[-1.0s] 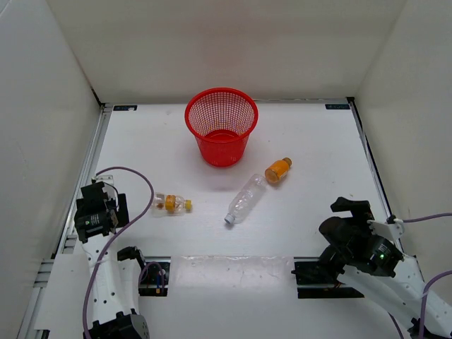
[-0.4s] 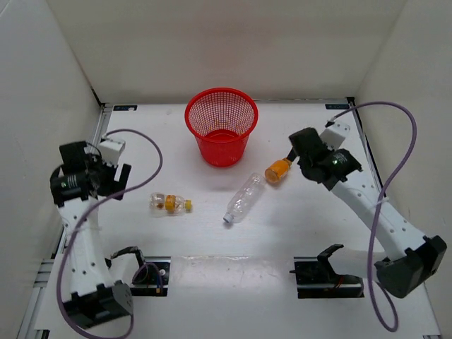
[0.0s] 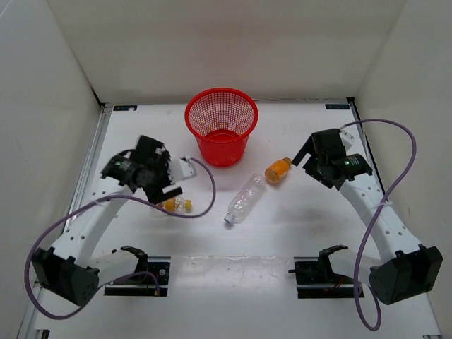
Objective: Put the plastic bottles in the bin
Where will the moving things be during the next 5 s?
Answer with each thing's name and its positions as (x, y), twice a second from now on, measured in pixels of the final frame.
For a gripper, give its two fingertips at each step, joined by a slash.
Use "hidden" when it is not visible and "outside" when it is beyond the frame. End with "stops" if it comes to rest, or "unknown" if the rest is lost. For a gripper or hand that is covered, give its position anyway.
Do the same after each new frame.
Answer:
small clear bottle with orange label: (170, 203) hidden (169, 205) hidden hidden (226, 133) (222, 138) (223, 139) (223, 143) (221, 141) (221, 140)
orange bottle: (278, 170) (278, 170) (278, 170) (278, 170) (278, 170) (278, 170) (278, 170) (289, 154) (240, 74) (213, 140) (212, 138)
robot's left gripper: (156, 174)/(163, 198) (165, 199)/(161, 222) (165, 198)/(164, 214) (180, 164)/(184, 181) (208, 84)/(220, 98) (210, 109)/(225, 123) (185, 106)/(204, 123) (165, 153)/(181, 174) (160, 178)/(170, 201) (187, 171)/(192, 196) (233, 180)/(242, 200)
robot's right gripper: (297, 162)/(319, 177) (298, 172)/(320, 187) (297, 174)/(319, 187) (299, 173)/(321, 186) (288, 157)/(308, 171) (275, 160)/(294, 174) (271, 166)/(285, 177) (283, 150)/(297, 160) (228, 73)/(246, 76) (219, 96)/(244, 95) (288, 100)/(316, 109)

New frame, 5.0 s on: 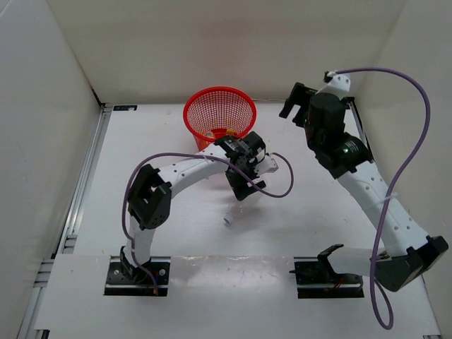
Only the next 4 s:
large clear bottle with white cap: (245, 198) (243, 197) (251, 162) (234, 145) (217, 131) (225, 131) stops
robot's left gripper: (233, 180)/(242, 200) (238, 194)/(250, 209) (248, 171)/(255, 183) (217, 60)/(232, 73) (210, 95)/(227, 112) (147, 78)/(174, 91) (90, 214)/(115, 213) (91, 214)/(117, 210) unknown
robot's right gripper: (288, 100)/(316, 108) (305, 114)/(333, 124) (310, 116)/(337, 128) (314, 118)/(340, 134) (316, 124)/(342, 139) (317, 134)/(343, 148) (309, 157)/(330, 173) (300, 162)/(320, 179) unknown

